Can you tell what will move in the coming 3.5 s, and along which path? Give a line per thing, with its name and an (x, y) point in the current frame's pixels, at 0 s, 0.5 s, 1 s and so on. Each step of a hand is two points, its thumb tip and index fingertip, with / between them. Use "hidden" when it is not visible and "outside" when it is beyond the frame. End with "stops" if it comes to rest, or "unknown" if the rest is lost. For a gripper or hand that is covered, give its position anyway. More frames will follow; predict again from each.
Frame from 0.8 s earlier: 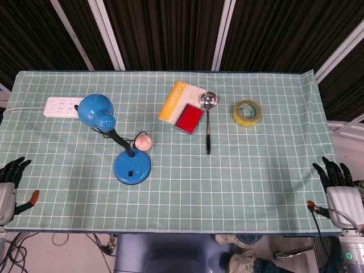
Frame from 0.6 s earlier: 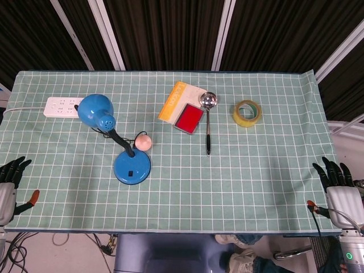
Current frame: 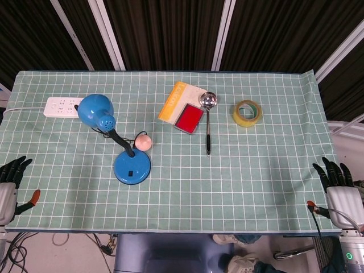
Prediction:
left hand: (39, 191)/(32, 160) (71, 184)/(76, 162) (100, 182)/(111, 166) (115, 187)/(126, 172) (118, 188)/(129, 173) (119, 189)/(130, 174) (119, 190)/(130, 175) (118, 192)/(129, 176)

